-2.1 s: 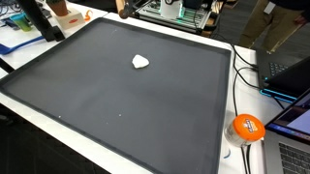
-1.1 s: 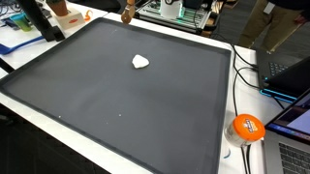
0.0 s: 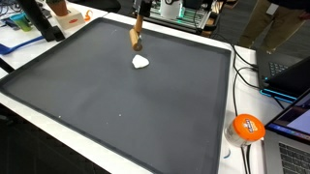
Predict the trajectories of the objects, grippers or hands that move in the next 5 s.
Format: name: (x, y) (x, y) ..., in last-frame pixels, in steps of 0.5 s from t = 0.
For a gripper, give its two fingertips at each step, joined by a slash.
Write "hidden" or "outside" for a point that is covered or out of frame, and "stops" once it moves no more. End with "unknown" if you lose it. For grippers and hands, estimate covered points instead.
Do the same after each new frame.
wooden roller: (137, 35) (134, 46) (137, 50) (143, 50) (147, 50) (148, 48) (145, 45) (139, 47) (136, 48) (130, 50) (139, 49)
gripper: (141, 7)/(144, 12) (138, 19)/(141, 24) (141, 26)/(144, 31) (147, 26)/(152, 31) (151, 27)/(156, 32) (151, 24)/(157, 29) (148, 18)/(153, 24) (142, 23)/(147, 29) (141, 24)/(147, 29) (137, 25)/(142, 31) (137, 28)/(142, 33)

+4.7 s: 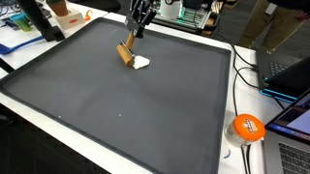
wooden roller: (126, 51) (149, 46) (161, 23) (157, 17) (145, 20) (127, 27) (128, 33) (129, 37) (132, 42) (128, 47) (125, 51)
gripper: (133, 28)/(138, 34) (156, 17)/(165, 22) outside outside outside outside/(133, 2) (125, 3)/(136, 7) (126, 5)/(137, 10) (130, 14)/(141, 19) (127, 17)/(138, 22) (125, 24)/(135, 29)

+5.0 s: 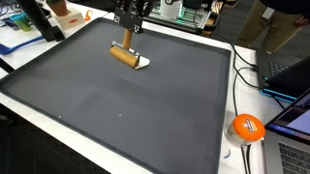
wooden roller: (125, 51) (128, 45) (132, 38) (130, 35) (130, 33) (133, 31) (134, 30) (137, 32) (140, 36) (143, 41) (138, 42)
gripper: (125, 24)/(135, 29) (129, 21)/(138, 26) (138, 4)/(145, 9) (134, 4)/(139, 9) (140, 6)/(142, 10) (143, 6)/(145, 11) (145, 5)/(149, 10) (149, 6)/(155, 11) (167, 11)/(179, 14) (156, 14)/(168, 18) (142, 11)/(153, 16)

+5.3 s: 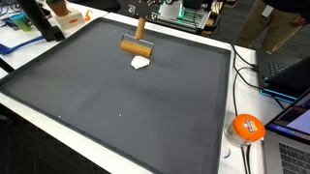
wooden roller: (137, 43) (144, 51) (143, 49) (142, 46) (149, 45) (155, 48) (150, 47) (147, 46) (148, 47) (149, 49) (149, 50)
gripper: (138, 13)/(150, 17) (142, 22)/(154, 23) (138, 19)/(150, 20) (139, 18)/(151, 20) (142, 15)/(154, 16) (150, 25)/(160, 24) (142, 22)/(152, 22) (138, 21)/(149, 20) (138, 25)/(148, 23) (139, 28)/(148, 26) (140, 30)/(149, 28)

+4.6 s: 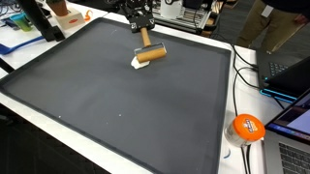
wooden roller: (150, 49) (149, 50) (148, 50) (151, 51) (152, 49) (151, 43) (156, 40) (161, 37) (164, 37) (168, 37) (174, 35)
gripper: (139, 28)/(149, 26) (139, 30)/(149, 28) (136, 30)/(146, 28) (139, 33)/(149, 30) (140, 29)/(150, 27) (143, 15)/(154, 15) (157, 15)/(167, 16) (158, 10)/(168, 11) (162, 7)/(172, 9) (167, 8)/(177, 10) (176, 7)/(186, 9)

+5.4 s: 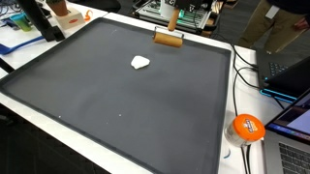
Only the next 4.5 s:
wooden roller: (169, 34) (166, 32) (167, 40) (169, 46) (170, 47) (166, 50) (164, 53) (187, 49) (225, 30) (221, 32)
gripper: (174, 3)/(184, 7) (173, 1)/(182, 6) (177, 12)/(185, 16) (177, 17)/(187, 22) (178, 21)/(187, 25) (174, 22)/(184, 27) (173, 31)/(182, 35) (194, 26)/(202, 29) outside outside

